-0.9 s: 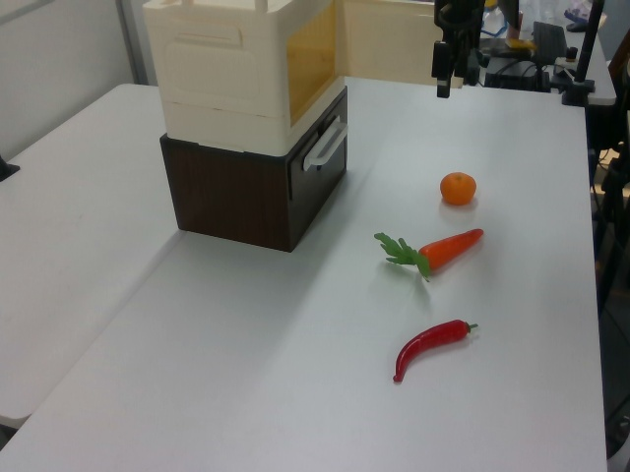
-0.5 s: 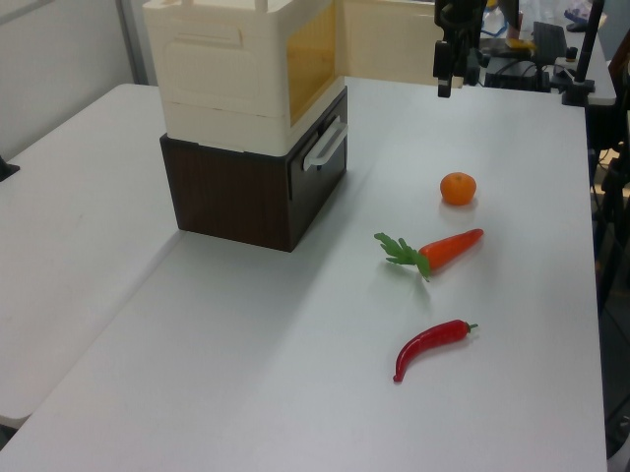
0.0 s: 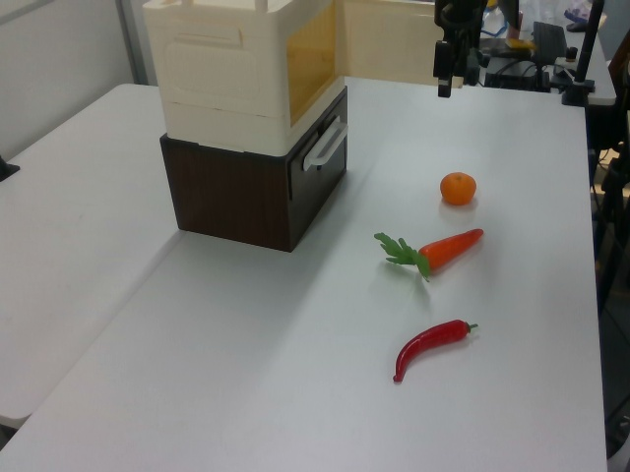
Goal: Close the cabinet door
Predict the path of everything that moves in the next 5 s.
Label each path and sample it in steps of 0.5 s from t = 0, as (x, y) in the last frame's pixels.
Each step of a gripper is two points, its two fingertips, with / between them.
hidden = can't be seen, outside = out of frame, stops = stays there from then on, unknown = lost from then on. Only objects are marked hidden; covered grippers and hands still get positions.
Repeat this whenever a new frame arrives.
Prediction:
cream cabinet door: (405, 41) (405, 41) (405, 41) (405, 41) (405, 41) (405, 41) (405, 41) (404, 42) (397, 48) (376, 59) (319, 61)
gripper: (459, 78)/(444, 97) (454, 89)/(448, 97) (442, 73)/(442, 73) (429, 23)/(429, 24) outside outside (427, 9)/(427, 9) (420, 19)/(420, 20) (403, 30)/(403, 30) (371, 35)/(371, 35) (332, 36)/(332, 36)

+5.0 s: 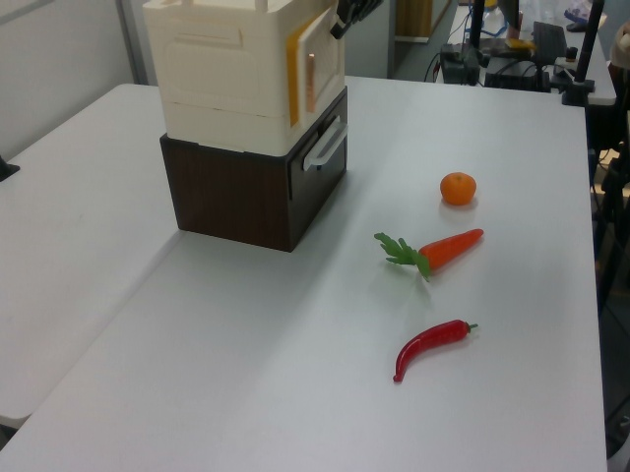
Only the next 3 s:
gripper: (333, 36)/(333, 36) (331, 36)/(331, 36) (341, 29)/(340, 29) (371, 25)/(371, 26) (411, 54)/(411, 54) (450, 66)/(450, 66) (462, 63)/(458, 72)

